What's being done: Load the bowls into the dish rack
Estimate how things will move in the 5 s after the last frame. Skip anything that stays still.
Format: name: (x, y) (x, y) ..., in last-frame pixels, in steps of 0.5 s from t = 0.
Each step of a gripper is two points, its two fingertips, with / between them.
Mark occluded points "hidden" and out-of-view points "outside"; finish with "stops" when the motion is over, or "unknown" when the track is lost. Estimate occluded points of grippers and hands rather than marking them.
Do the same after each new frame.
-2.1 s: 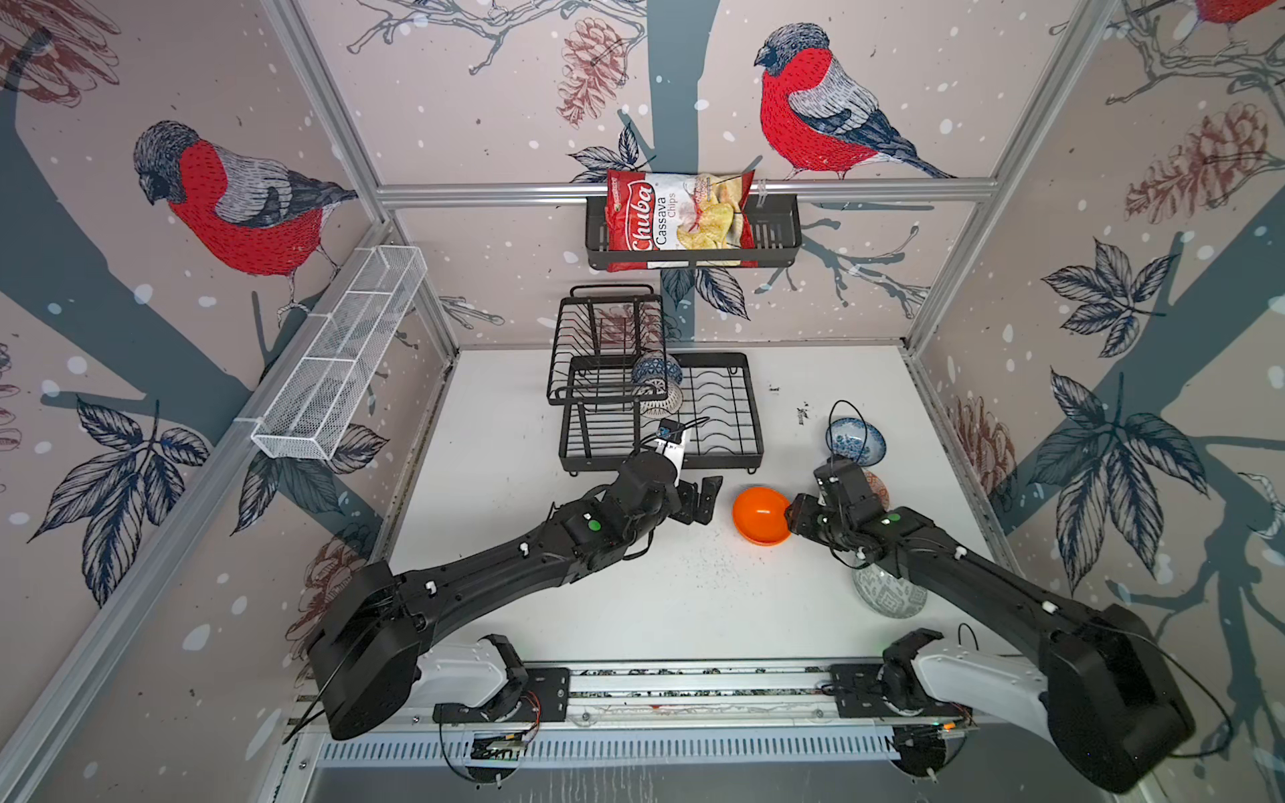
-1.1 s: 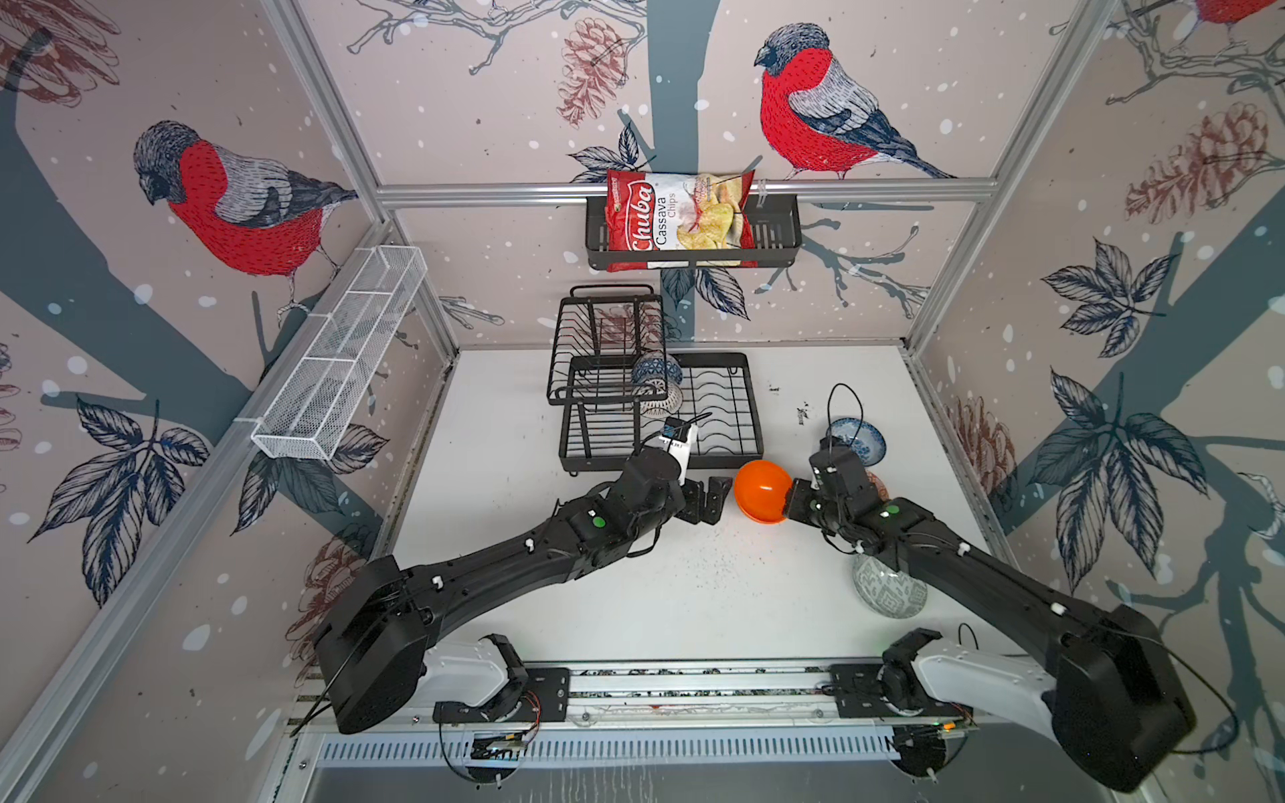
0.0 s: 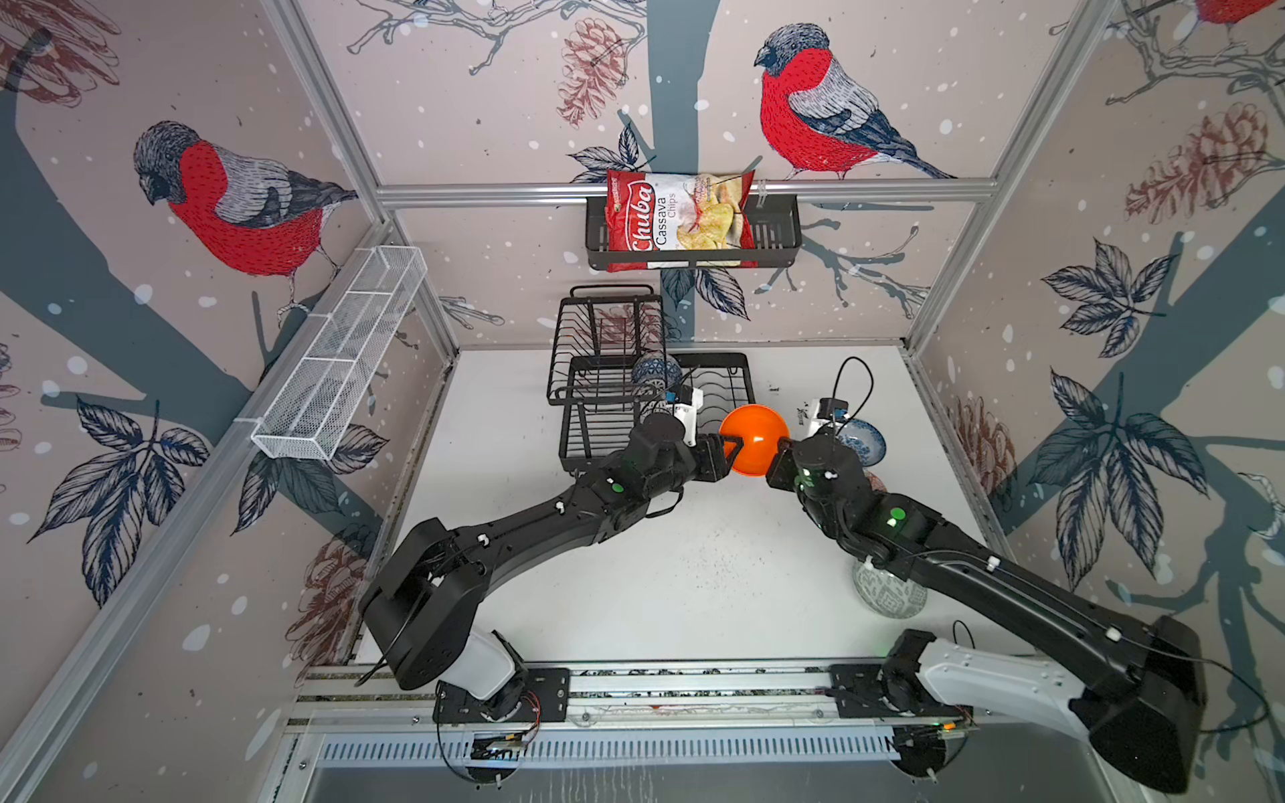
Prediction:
orange bowl: (753, 440) (746, 443) (743, 442) (740, 418) (721, 383) (712, 370) (704, 361) stops
robot's left gripper: (721, 441)/(741, 441) (724, 440)/(729, 439) (726, 437)/(731, 437) (722, 410)/(727, 409) (692, 374)/(698, 374) (677, 356)/(683, 357) stops
robot's right gripper: (779, 440)/(783, 441) (768, 444)/(776, 446) (768, 438)/(788, 443) (771, 419)/(800, 429) (779, 365)/(817, 386) (761, 327)/(776, 356) (733, 318)/(733, 347) (721, 320)/(717, 344) (727, 328)/(721, 350) (722, 324)/(718, 341) (709, 332)/(708, 335)

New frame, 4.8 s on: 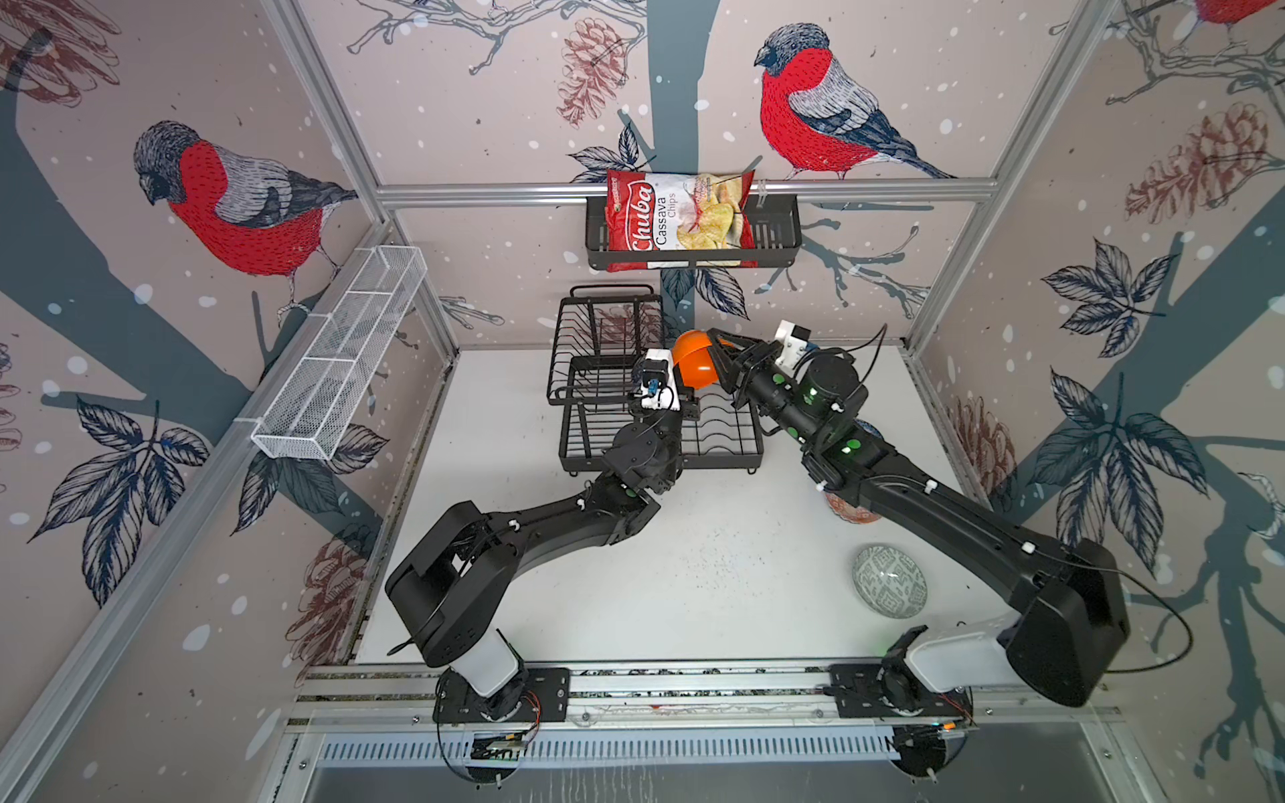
orange bowl: (699, 359) (713, 359) (727, 358) (743, 368) (742, 390) (719, 401) (695, 406) (673, 412) (657, 418) stops
robot's left gripper: (671, 351)/(678, 351) (675, 352)/(694, 355) (644, 351)/(702, 363) (630, 348)/(684, 360) (628, 366)/(677, 376) (623, 369)/(673, 379) (618, 370)/(668, 379) (614, 368)/(663, 375) stops
robot's right gripper: (711, 330)/(709, 338) (718, 332)/(718, 335) (732, 334)/(731, 336) (741, 360)/(741, 362) (736, 378)/(736, 380) (711, 386)/(712, 388) (687, 391)/(687, 393) (668, 393)/(669, 395) (649, 398)/(649, 400) (641, 397)/(641, 399) (647, 406)/(647, 408)

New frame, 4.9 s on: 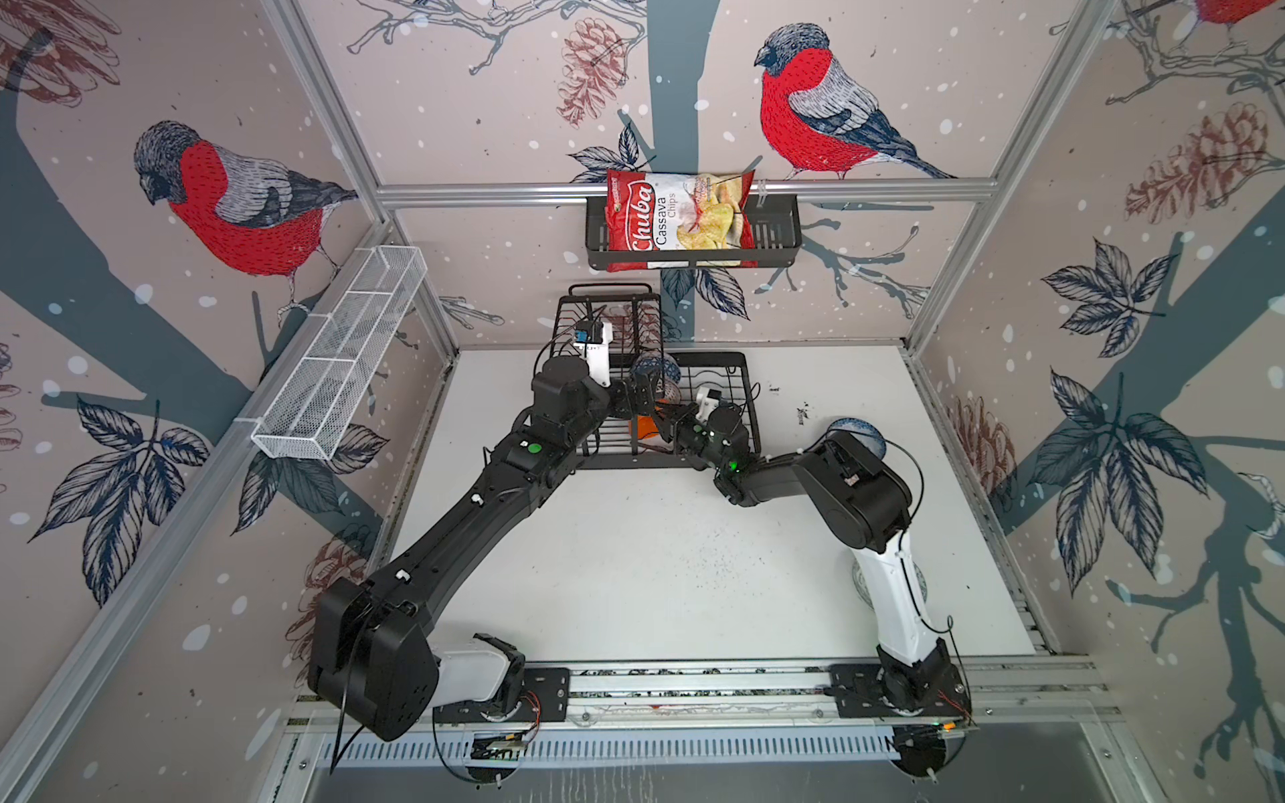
robot's left gripper: (610, 364)/(658, 369) (610, 364)/(658, 369) (610, 364)/(658, 369) (609, 364)/(657, 368) (607, 362)/(655, 366) (606, 361)/(653, 365) (606, 361)/(652, 364) (602, 358)/(649, 362) (622, 362)/(668, 370) (690, 370)/(737, 385) (710, 413)/(755, 432)
robot's right gripper: (647, 405)/(647, 408) (649, 407)/(649, 409) (646, 410)/(645, 416) (644, 410)/(643, 416) (645, 411)/(645, 420) (652, 409)/(653, 420) (658, 401)/(660, 413) (690, 394)/(696, 411) (757, 390)/(780, 424) (821, 408)/(847, 445) (851, 445)/(878, 486)

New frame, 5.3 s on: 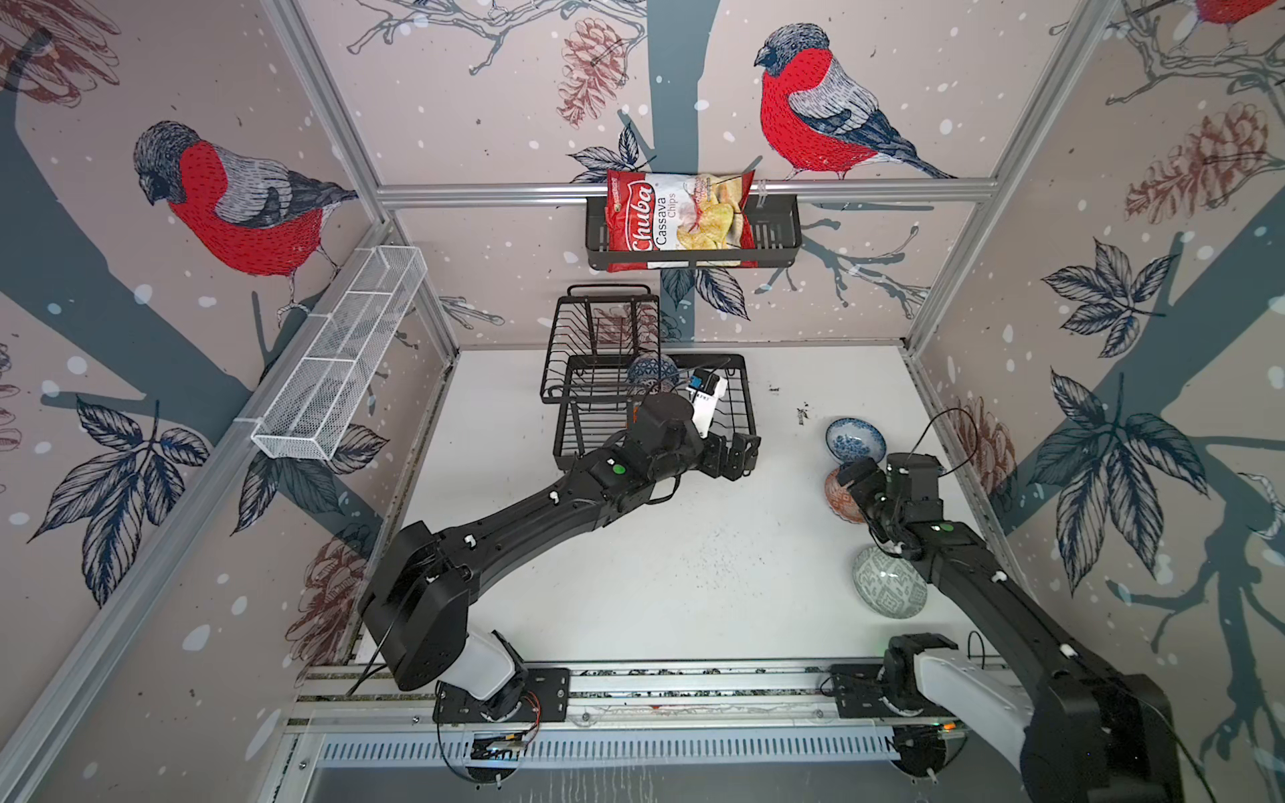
pink patterned bowl: (857, 494) (857, 494) (854, 491) (842, 480) (830, 472) stops
grey-green patterned bowl: (889, 580) (889, 580) (889, 580) (889, 580) (889, 580) (889, 580) (889, 580) (889, 580) (888, 579) (873, 555) (854, 531)
robot's right gripper: (843, 466)/(870, 505) (827, 454)/(854, 485) (809, 451)/(838, 480) (796, 446)/(824, 473) (788, 423)/(817, 449) (818, 440)/(855, 473) (828, 491)/(868, 528) (835, 512)/(876, 551) (829, 527)/(869, 566) (814, 510)/(854, 546) (784, 481)/(823, 511)

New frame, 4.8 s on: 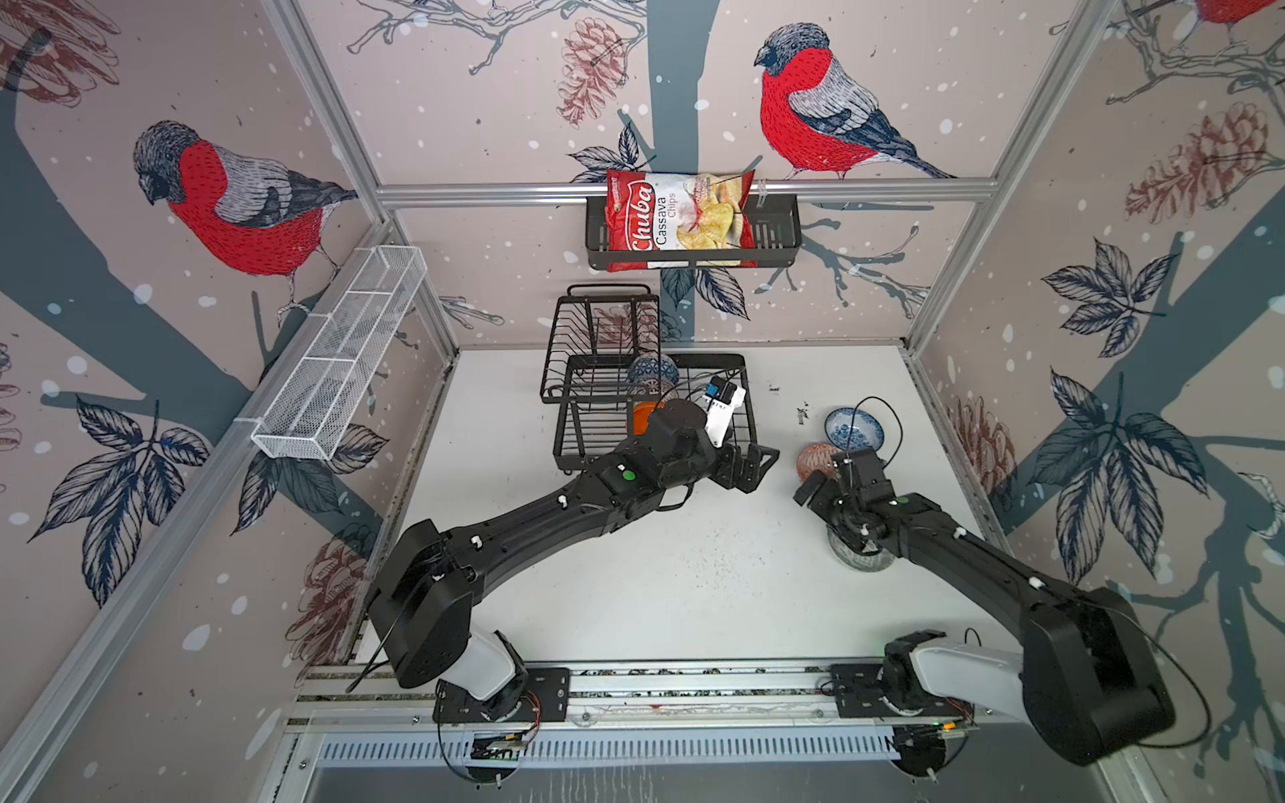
grey-green patterned bowl: (861, 538) (847, 524) (847, 524) (839, 523) (817, 518) (799, 514) (797, 512) (791, 492) (787, 460) (775, 440) (760, 430)
robot's left gripper: (734, 433)/(777, 455) (735, 435)/(778, 457) (740, 440)/(783, 463) (741, 440)/(784, 463) (741, 440)/(784, 463) (740, 439)/(783, 462) (740, 440)/(783, 463) (739, 441)/(782, 463) (736, 436)/(778, 456) (731, 435)/(758, 444) (727, 431)/(740, 435)
robot's right gripper: (798, 492)/(837, 525) (795, 471)/(835, 502) (853, 494)/(889, 528) (844, 519)/(866, 542) (829, 527)/(845, 543) (811, 509)/(829, 522) (814, 515)/(830, 525) (813, 505)/(816, 507) (809, 472)/(812, 473) (798, 447)/(801, 448) (784, 436)/(787, 437)

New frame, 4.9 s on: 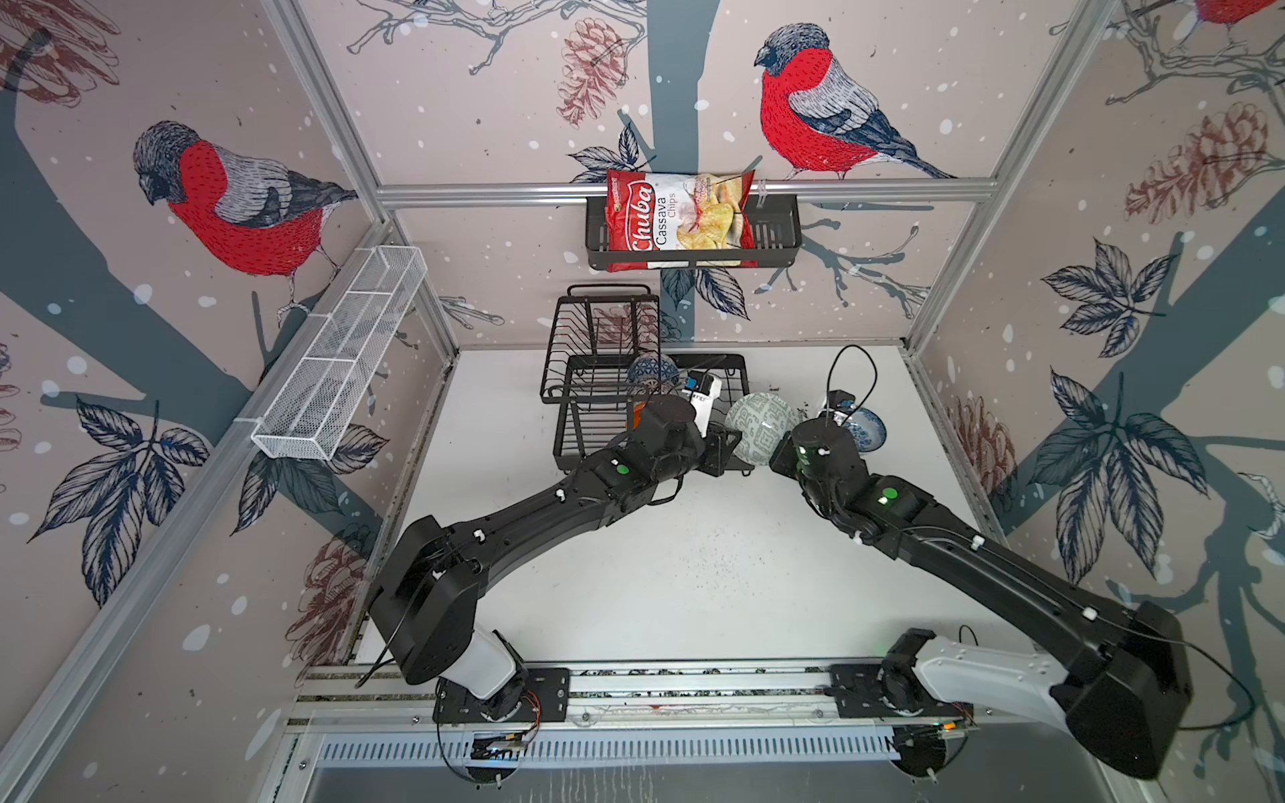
grey-green patterned bowl: (761, 430) (755, 432) (744, 432) (732, 428) (721, 422) (725, 400) (729, 379) (728, 368) (725, 362) (731, 357) (756, 354)
robot's left gripper: (727, 432)/(742, 436) (722, 430)/(728, 432) (716, 428)/(720, 429) (707, 425)/(711, 426) (696, 413)/(699, 413) (695, 365)/(699, 365) (704, 365)/(708, 365) (700, 364)/(704, 365) (700, 368)/(704, 368) (698, 369)/(717, 369) (670, 374)/(729, 382)
robot's right gripper: (784, 435)/(787, 437) (776, 438)/(780, 439) (766, 441)/(770, 442) (750, 432)/(762, 435) (744, 406)/(776, 421) (776, 346)/(800, 374) (744, 323)/(754, 355) (741, 332)/(742, 350) (738, 336)/(737, 340) (742, 339)/(742, 342) (769, 333)/(769, 336)

